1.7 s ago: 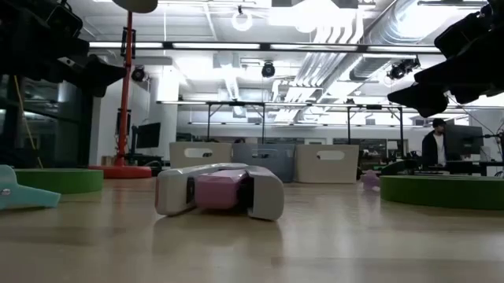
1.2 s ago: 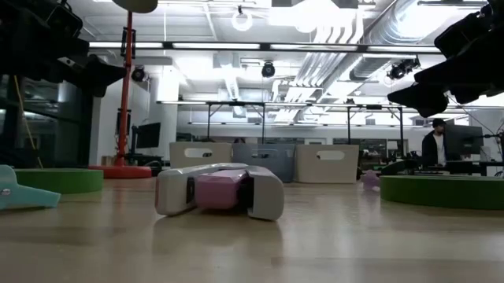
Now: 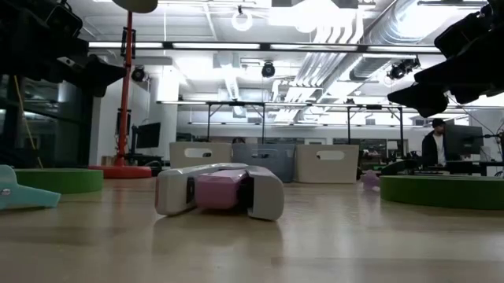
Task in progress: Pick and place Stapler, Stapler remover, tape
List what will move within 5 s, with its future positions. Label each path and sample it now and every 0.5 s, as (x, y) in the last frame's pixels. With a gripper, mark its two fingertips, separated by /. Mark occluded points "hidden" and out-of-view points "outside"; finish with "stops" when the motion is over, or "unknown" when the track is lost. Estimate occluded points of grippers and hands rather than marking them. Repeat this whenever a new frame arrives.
robot's right gripper: (412, 84)/(387, 101) (412, 84)/(387, 101) (412, 84)/(387, 101) (412, 84)/(387, 101) (394, 95)/(380, 95) (388, 96)/(379, 96) (388, 95)/(380, 96) (389, 83)/(382, 104) (385, 61)/(382, 83) (381, 31)/(378, 53) (367, 46)/(380, 65)

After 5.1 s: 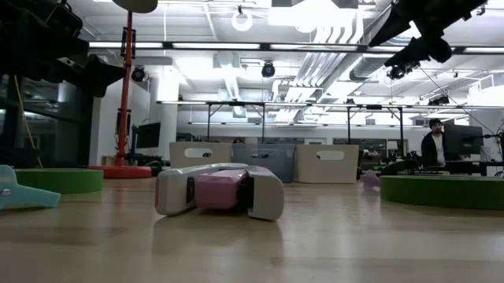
robot's right gripper: (368, 50)/(383, 66) (378, 65)/(400, 75) (378, 90)/(404, 99) (385, 112)/(414, 116) (391, 140)/(419, 138) (392, 169)/(421, 166) (396, 176)/(423, 172) (395, 177)/(424, 174) (400, 185)/(429, 181) (406, 184)/(422, 183) (416, 178)/(428, 176)

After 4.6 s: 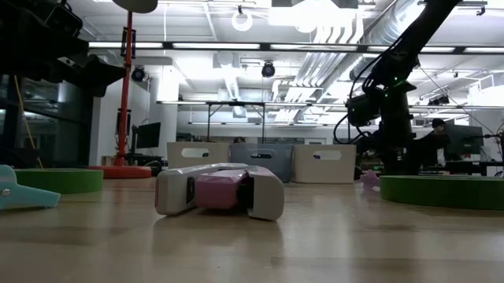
black stapler: (401, 168) (408, 164) (399, 147) (364, 122) (325, 116) (288, 128) (269, 141) (261, 150) (259, 159) hidden hidden
robot's right gripper: (409, 184)/(422, 183) (414, 174)/(426, 173) (398, 151)/(410, 152) (365, 120)/(376, 123) (327, 113)/(336, 117) (283, 127)/(291, 131) (263, 141)/(272, 146) (256, 140)/(265, 147) (249, 145)/(261, 153) (251, 124)/(262, 133) (289, 112)/(299, 118)

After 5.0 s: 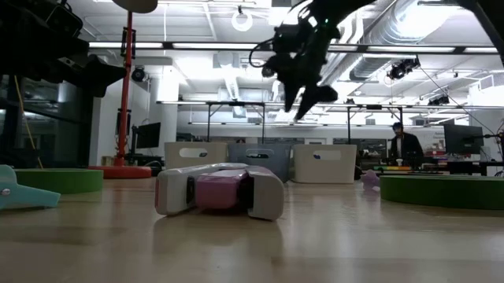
purple staple remover: (373, 181) (373, 181) (373, 181) (373, 181) (373, 181) (373, 181) (369, 176) (353, 152) (335, 124) (326, 144) hidden
robot's right gripper: (289, 112)/(299, 118) (337, 110)/(347, 116) (361, 137)/(364, 146) (377, 174)/(373, 174) (371, 190)/(368, 187) (368, 190)/(366, 188) (366, 188)/(366, 187) (331, 147)/(334, 150) (320, 120)/(324, 122) (319, 148)/(321, 149) (317, 161)/(321, 162)

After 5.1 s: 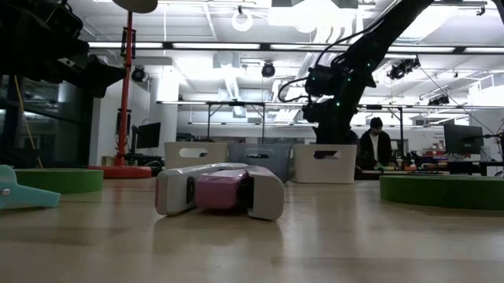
robot's right gripper: (317, 161)/(321, 162) (316, 160)/(322, 163) (315, 160)/(323, 163) (309, 156)/(322, 161) (302, 142)/(315, 148) (308, 121)/(320, 129) (350, 101)/(360, 109) (423, 79)/(428, 88) outside outside outside

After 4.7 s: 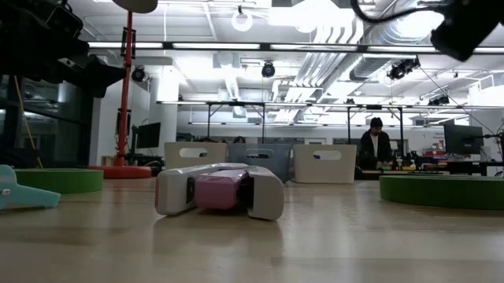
black staple remover: hidden hidden hidden hidden hidden hidden hidden hidden (354, 72) (331, 89) (318, 112)
robot's right gripper: outside outside outside outside outside outside outside outside (454, 72)/(462, 85) (317, 91)/(322, 99) (322, 119)/(325, 120)

